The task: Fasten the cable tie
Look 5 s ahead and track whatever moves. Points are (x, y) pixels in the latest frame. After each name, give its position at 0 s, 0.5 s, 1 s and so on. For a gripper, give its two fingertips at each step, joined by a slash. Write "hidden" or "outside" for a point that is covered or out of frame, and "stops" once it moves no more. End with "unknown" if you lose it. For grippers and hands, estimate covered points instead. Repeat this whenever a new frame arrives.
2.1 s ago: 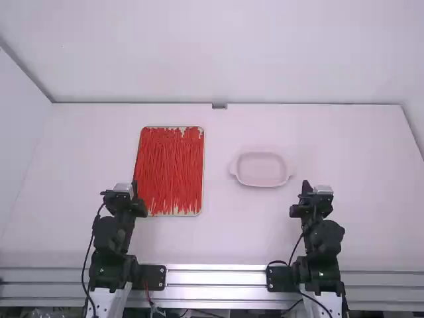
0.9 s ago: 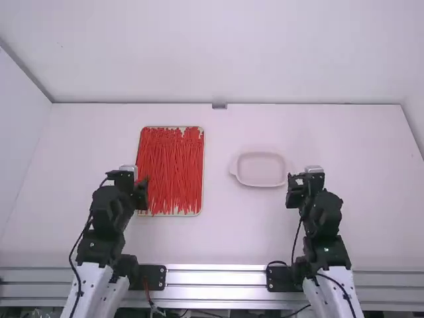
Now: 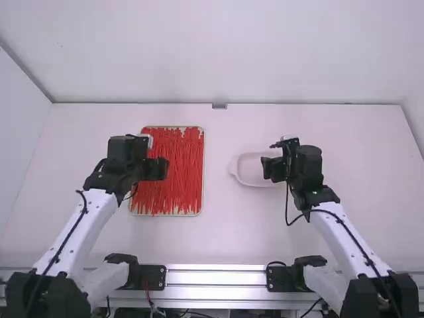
robot's left gripper: (146, 163)/(169, 163) (149, 153)/(175, 153) (153, 134)/(179, 134) (160, 130)/(183, 130) (159, 134)/(183, 134) (157, 138)/(178, 137) (157, 137)/(172, 135) (159, 141)/(173, 139) (161, 138)/(172, 136) (162, 138)/(170, 136) (163, 141)/(171, 140)

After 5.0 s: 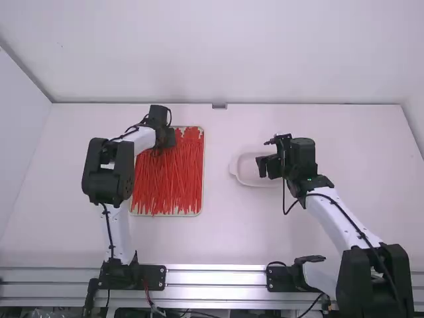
red cable tie: (157, 166) (157, 166) (157, 166) (157, 166) (157, 160) (157, 150) (151, 147) (150, 153) (152, 162) (155, 162) (155, 156)
robot's left gripper: (163, 141)/(171, 140) (165, 140)/(169, 140) (164, 139)/(166, 139) (164, 138)/(165, 137) (161, 131)/(162, 131) (145, 104)/(146, 104) (134, 101)/(135, 100) (139, 113)/(140, 113) (144, 123)/(145, 123) (147, 118)/(148, 118) (144, 109)/(145, 109)
robot's right gripper: (257, 158)/(282, 151) (257, 158)/(282, 151) (257, 158)/(282, 151) (257, 157)/(282, 150) (257, 157)/(282, 150) (256, 157)/(282, 150) (255, 157)/(280, 150) (254, 158)/(278, 151) (252, 159)/(276, 151) (251, 159)/(275, 151) (241, 159)/(261, 147)

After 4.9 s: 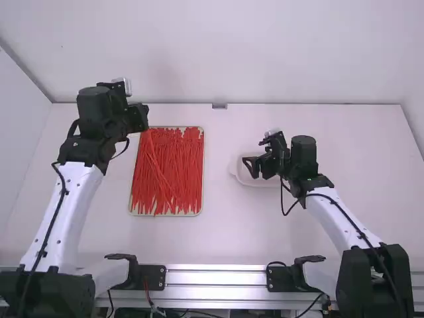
red cable tie: (157, 154) (153, 167) (161, 175) (174, 169) (186, 163) (194, 162) (198, 166) (201, 169) (211, 165) (233, 156) (236, 149)
robot's left gripper: (146, 108)/(147, 108) (138, 122)/(139, 122) (147, 141)/(148, 141) (172, 130)/(173, 131) (178, 121)/(179, 121) (179, 118)/(179, 118) (180, 119)/(181, 119) (192, 125)/(193, 125) (192, 124)/(195, 125) (178, 118)/(190, 128) (196, 110)/(198, 132)
robot's right gripper: (243, 159)/(264, 148) (235, 163)/(252, 149) (230, 175)/(238, 157) (201, 182)/(209, 160) (188, 169)/(205, 150) (189, 165)/(200, 155) (191, 164)/(198, 157) (191, 159)/(196, 153) (203, 151)/(203, 151) (223, 144)/(223, 144) (229, 138)/(229, 138)

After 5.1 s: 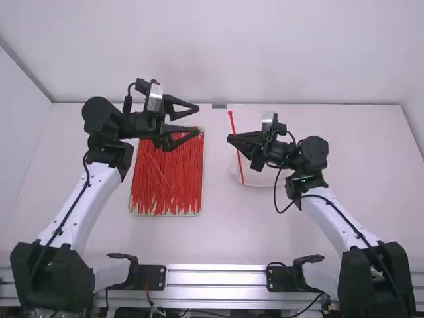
red cable tie: (237, 148) (233, 142) (223, 145) (217, 149) (218, 149) (219, 148) (218, 145) (216, 138) (212, 135) (208, 133) (216, 129)
robot's left gripper: (200, 109)/(200, 131) (217, 111)/(215, 136) (215, 106)/(215, 129) (218, 115)/(218, 123) (219, 119)/(219, 119) (219, 118)/(219, 118) (218, 117)/(218, 117) (214, 107)/(214, 107) (210, 102)/(210, 102) (204, 98)/(204, 98) (202, 87)/(202, 110)
robot's right gripper: (228, 138)/(228, 138) (224, 132)/(224, 132) (215, 136)/(215, 136) (211, 140)/(211, 140) (210, 141)/(210, 141) (213, 146)/(214, 142) (211, 152)/(213, 142) (206, 161)/(208, 151) (205, 166)/(206, 160) (205, 163)/(205, 163) (210, 158)/(210, 158)

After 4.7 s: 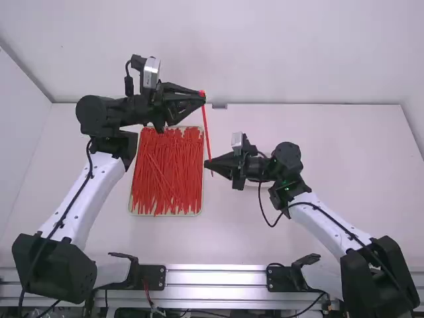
red cable tie: (207, 133) (222, 127) (236, 112) (241, 101) (237, 98) (235, 101) (229, 105) (227, 108) (231, 112) (236, 116) (238, 117)
robot's left gripper: (204, 96)/(204, 99) (194, 89)/(196, 107) (185, 100)/(187, 115) (188, 116)/(187, 137) (184, 97)/(184, 129) (167, 87)/(170, 113) (162, 83)/(168, 103) (159, 84)/(169, 98) (168, 90)/(176, 101) (181, 94)/(195, 104) (195, 96)/(208, 109)
robot's right gripper: (205, 163)/(205, 163) (216, 152)/(216, 152) (229, 141)/(229, 141) (232, 129)/(232, 129) (229, 129)/(229, 129) (227, 131)/(227, 131) (227, 130)/(227, 130) (227, 133)/(227, 133) (235, 136)/(235, 136) (245, 142)/(245, 142) (250, 144)/(250, 144)

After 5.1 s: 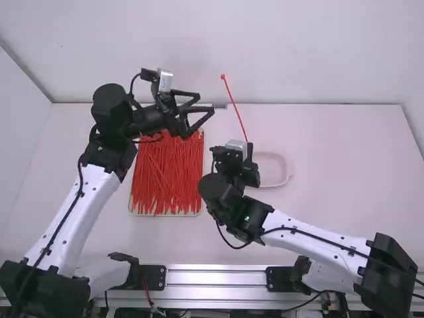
red cable tie: (238, 117) (234, 117) (226, 118) (219, 117) (209, 115) (195, 112) (184, 111) (186, 118) (192, 129) (197, 139) (213, 131)
robot's left gripper: (200, 96)/(213, 110) (209, 90)/(223, 105) (212, 87)/(224, 96) (217, 90)/(217, 90) (212, 91)/(212, 91) (186, 83)/(186, 83) (172, 81)/(172, 81) (181, 89)/(181, 89) (187, 107)/(187, 107) (200, 117)/(200, 117) (218, 108)/(218, 108)
robot's right gripper: (251, 144)/(251, 144) (247, 145)/(247, 145) (240, 147)/(240, 147) (239, 147)/(239, 147) (214, 151)/(241, 148) (192, 162)/(226, 154) (193, 175)/(227, 156) (211, 186)/(240, 157) (221, 176)/(245, 146) (226, 168)/(235, 138) (226, 178)/(220, 148)

